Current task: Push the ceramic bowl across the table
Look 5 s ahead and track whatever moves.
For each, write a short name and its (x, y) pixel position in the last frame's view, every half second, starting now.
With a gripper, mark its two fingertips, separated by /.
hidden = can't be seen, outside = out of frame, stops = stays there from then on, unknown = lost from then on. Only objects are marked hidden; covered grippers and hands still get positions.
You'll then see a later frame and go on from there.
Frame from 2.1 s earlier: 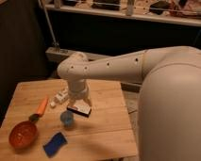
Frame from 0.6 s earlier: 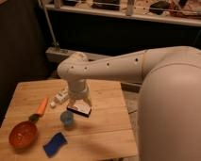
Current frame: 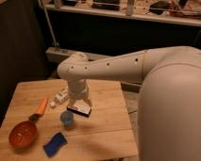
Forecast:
robot's right gripper: (71, 105)/(90, 103) (71, 105)/(90, 103) (68, 101)/(86, 98) (59, 99)/(76, 94) (51, 102)/(56, 100) (47, 103)/(48, 102) (46, 104)/(47, 104) (44, 104)/(45, 103) (40, 109)/(42, 108) (37, 112)/(43, 108) (30, 116)/(49, 103)

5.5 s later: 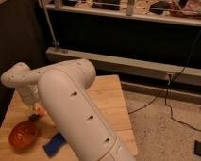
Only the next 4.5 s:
reddish-brown ceramic bowl: (23, 135) (22, 136) (21, 138) (14, 149) (10, 156) (8, 159) hidden hidden hidden hidden
robot's right gripper: (29, 118)/(47, 103) (29, 121)/(41, 110) (28, 120)/(29, 119) (19, 135)/(20, 134) (8, 143)/(9, 141) outside/(0, 158) outside/(1, 159) (11, 138)/(13, 137) stops

